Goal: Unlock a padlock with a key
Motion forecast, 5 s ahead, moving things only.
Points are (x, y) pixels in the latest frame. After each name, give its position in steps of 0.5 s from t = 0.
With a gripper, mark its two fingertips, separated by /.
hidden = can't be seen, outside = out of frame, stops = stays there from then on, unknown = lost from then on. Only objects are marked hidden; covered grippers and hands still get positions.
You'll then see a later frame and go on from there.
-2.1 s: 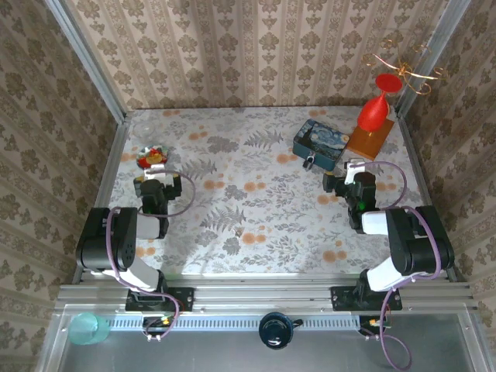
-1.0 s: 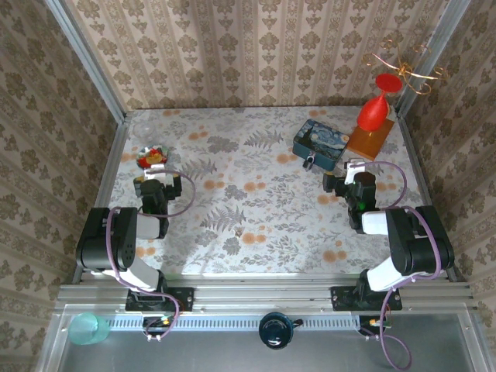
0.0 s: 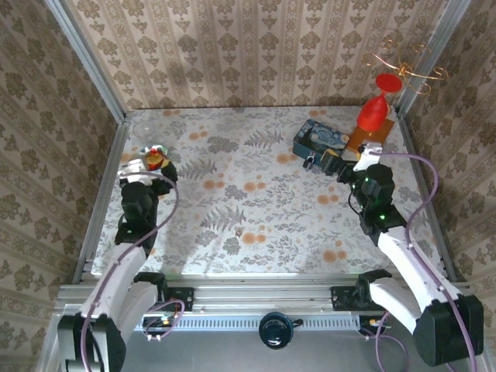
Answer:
small metal key: (239, 232) (239, 232) (239, 232) hidden hidden hidden hidden hidden (241, 228) (240, 223) (241, 213)
robot's left gripper: (134, 170)/(163, 160) (168, 194)/(193, 187) (169, 204)/(195, 201) (161, 208)/(188, 203) (161, 208)/(188, 204) (161, 208)/(188, 203) (164, 208)/(190, 204) (178, 210)/(200, 204) (195, 218)/(208, 207) (208, 220)/(219, 210) (215, 207)/(231, 213)
robot's right gripper: (331, 150)/(359, 152) (305, 174)/(329, 177) (253, 219)/(270, 218) (234, 230)/(244, 230) (237, 233)/(243, 233) (236, 232)/(240, 232) (238, 230)/(238, 230) (244, 226)/(245, 226) (245, 222)/(245, 222) (242, 218)/(243, 218) (243, 205)/(243, 205)

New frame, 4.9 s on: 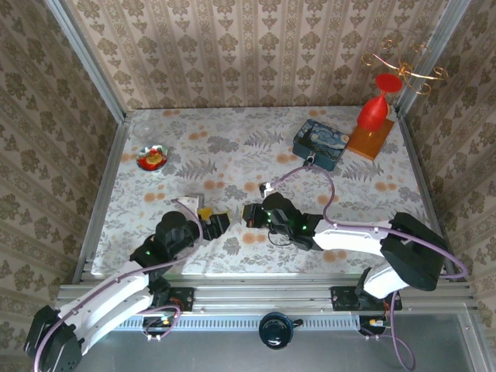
small metal key: (241, 215) (239, 208) (234, 212) (233, 212) (235, 212) (237, 214) (239, 216) (240, 216) (244, 218) (249, 223) (252, 227)
robot's left gripper: (212, 208)/(228, 210) (229, 205)/(239, 216) (234, 207)/(240, 215) (236, 209)/(237, 211) (236, 210)/(236, 210) (238, 211)/(239, 211) (239, 213)/(239, 213) (239, 213)/(239, 213) (244, 214)/(244, 215) (249, 223)/(249, 223) (252, 225)/(252, 225)
robot's right gripper: (244, 208)/(244, 208) (243, 202)/(243, 202) (237, 206)/(237, 206) (236, 205)/(237, 205) (238, 204)/(239, 204) (240, 204)/(241, 204) (244, 201)/(245, 201) (245, 201)/(246, 201) (253, 201)/(263, 198) (262, 223)/(267, 212) (259, 226)/(262, 217)

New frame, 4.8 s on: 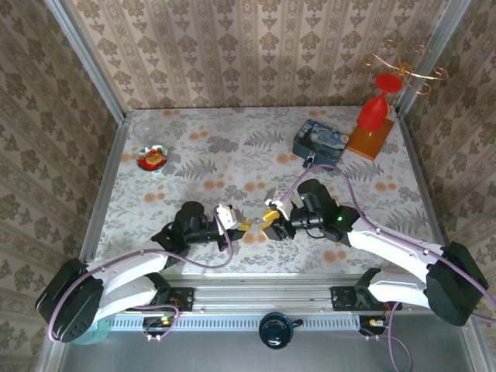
small metal key: (252, 226) (253, 227) (254, 228) (253, 225) (249, 214) (244, 210) (243, 211) (247, 206) (258, 200) (259, 222) (260, 228)
robot's left gripper: (251, 224)/(251, 225) (252, 227)/(252, 227) (253, 229)/(253, 229) (252, 227)/(253, 230) (236, 204)/(241, 215) (241, 208)/(243, 215) (241, 208)/(243, 214) (241, 211)/(242, 211) (256, 199)/(257, 199) (256, 221)/(256, 221) (257, 227)/(258, 227)
robot's right gripper: (260, 227)/(264, 217) (257, 224)/(259, 217) (257, 226)/(258, 224) (257, 224)/(258, 223) (251, 214)/(251, 214) (249, 208)/(249, 208) (247, 210)/(248, 209) (247, 211)/(248, 208) (272, 216)/(281, 205) (266, 225)/(271, 214) (261, 231)/(264, 223)

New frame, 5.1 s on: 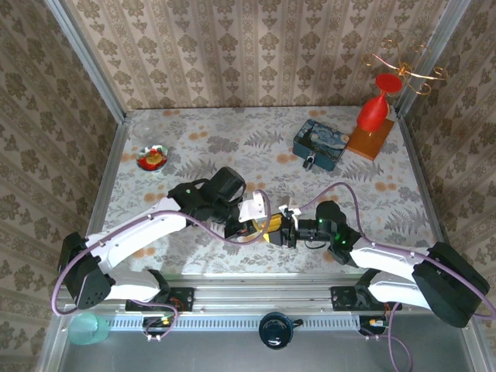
small metal key: (260, 229) (260, 229) (260, 230) (283, 204) (322, 194) (332, 196) (332, 196) (330, 197) (323, 199) (311, 201) (308, 202)
blue Starry Night tin box: (320, 145) (320, 145) (320, 145) (320, 145) (320, 145) (320, 145) (321, 144) (318, 147) (291, 161) (255, 169) (254, 174)
robot's left gripper: (258, 227)/(258, 227) (257, 227)/(257, 227) (257, 226)/(257, 226) (243, 181)/(252, 190) (270, 165)/(283, 170) (298, 158)/(313, 164) (305, 155)/(320, 161) (306, 159)/(313, 161) (274, 175)/(281, 177) (236, 188)/(243, 188) (252, 196)/(260, 196)
robot's right gripper: (260, 230)/(262, 223) (260, 229)/(261, 226) (261, 228)/(262, 227) (287, 202)/(287, 202) (328, 197)/(328, 197) (334, 200)/(335, 200) (334, 200)/(335, 200) (333, 202)/(333, 202) (326, 203)/(326, 203) (313, 205)/(313, 205) (310, 207)/(310, 207)

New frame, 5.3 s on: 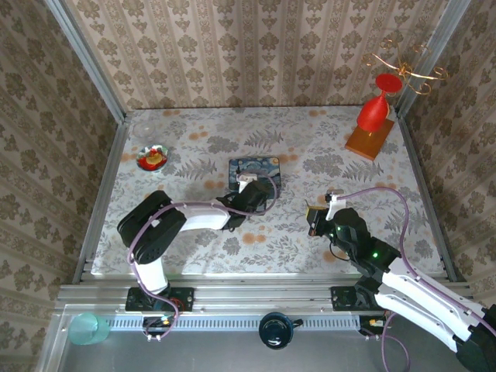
small metal key: (307, 203) (306, 203) (305, 204) (304, 204) (303, 204) (300, 205) (290, 209) (282, 212) (276, 217) (270, 222) (269, 221)
small black padlock: hidden (254, 201) (254, 201) (254, 201) (255, 200) (255, 200) (255, 199) (254, 199) (248, 200) (241, 202) (242, 202)
robot's left gripper: (251, 197)/(262, 196) (244, 196)/(259, 198) (237, 194)/(249, 198) (247, 201)/(257, 205) (250, 198)/(259, 200) (256, 198)/(259, 198) (255, 200)/(256, 199) (252, 195)/(253, 195) (247, 197)/(248, 196) (239, 197)/(241, 197) (241, 199)/(242, 198)
robot's right gripper: (310, 207)/(310, 207) (308, 207)/(309, 207) (308, 207)/(308, 207) (306, 209)/(307, 208) (306, 209)/(307, 209) (304, 208)/(304, 208) (293, 211)/(293, 211) (284, 218)/(285, 218) (279, 219)/(279, 220) (268, 226)/(269, 226) (271, 224)/(271, 224)

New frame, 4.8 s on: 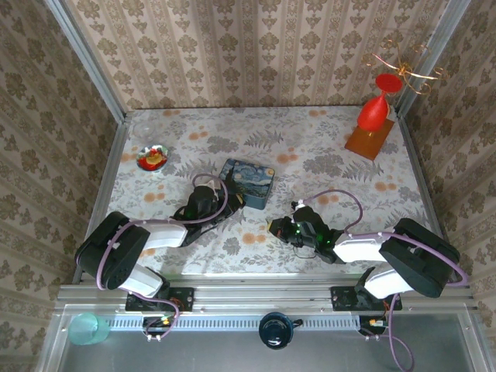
small metal key: (268, 222) (270, 219) (267, 219) (262, 218) (258, 216) (263, 212) (268, 208) (271, 209) stops
blue Starry Night tin box: (246, 184) (247, 184) (248, 185) (249, 186) (251, 187) (254, 186) (258, 185) (263, 186) stops
small black padlock: (241, 202) (244, 202) (246, 203) (249, 203) (251, 204) (256, 203) (260, 203) (264, 204) stops
robot's left gripper: (240, 198)/(241, 198) (242, 200)/(243, 199) (245, 200)/(246, 199) (246, 201)/(247, 200) (249, 201)/(250, 200) (255, 201)/(256, 200) (260, 201)/(261, 200) (264, 202)/(265, 201) stops
robot's right gripper: (269, 225)/(269, 225) (271, 222)/(272, 222) (268, 223)/(269, 223) (263, 218)/(263, 218) (258, 218)/(259, 219) (264, 214)/(265, 214) (273, 208)/(273, 208) (275, 209)/(275, 209) (273, 213)/(274, 213) (276, 215)/(277, 215) (276, 210)/(276, 210)

